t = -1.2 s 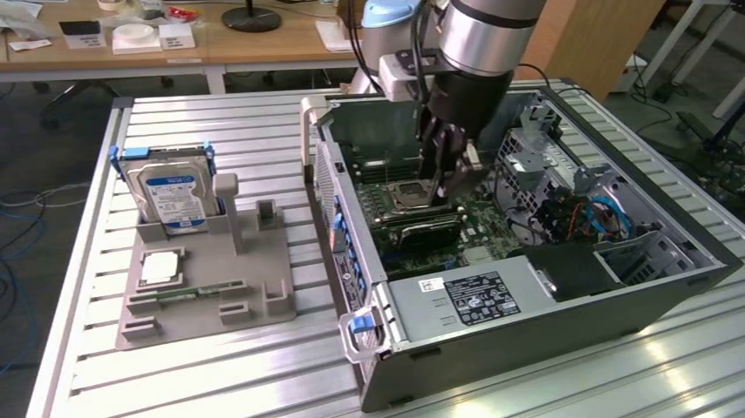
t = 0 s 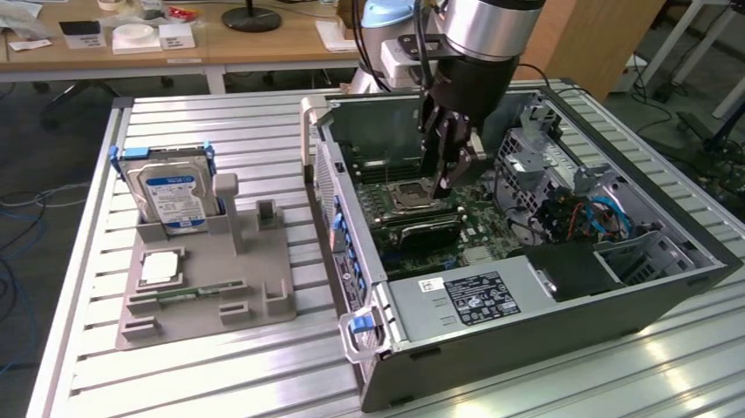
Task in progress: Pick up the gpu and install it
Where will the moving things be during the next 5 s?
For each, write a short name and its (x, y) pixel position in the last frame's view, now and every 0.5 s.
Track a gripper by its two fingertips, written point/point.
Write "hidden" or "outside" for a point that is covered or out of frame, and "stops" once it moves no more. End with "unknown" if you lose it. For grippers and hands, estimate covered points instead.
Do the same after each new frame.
gripper: (426, 171)/(438, 196) (426, 171)/(438, 196) (426, 172)/(438, 195) (428, 178)/(435, 191) (431, 183)/(432, 185) (432, 184)/(432, 184) (432, 184)/(433, 184) (434, 186)/(434, 186) (432, 191)/(432, 191) (431, 196)/(431, 196) (430, 197)/(430, 197)

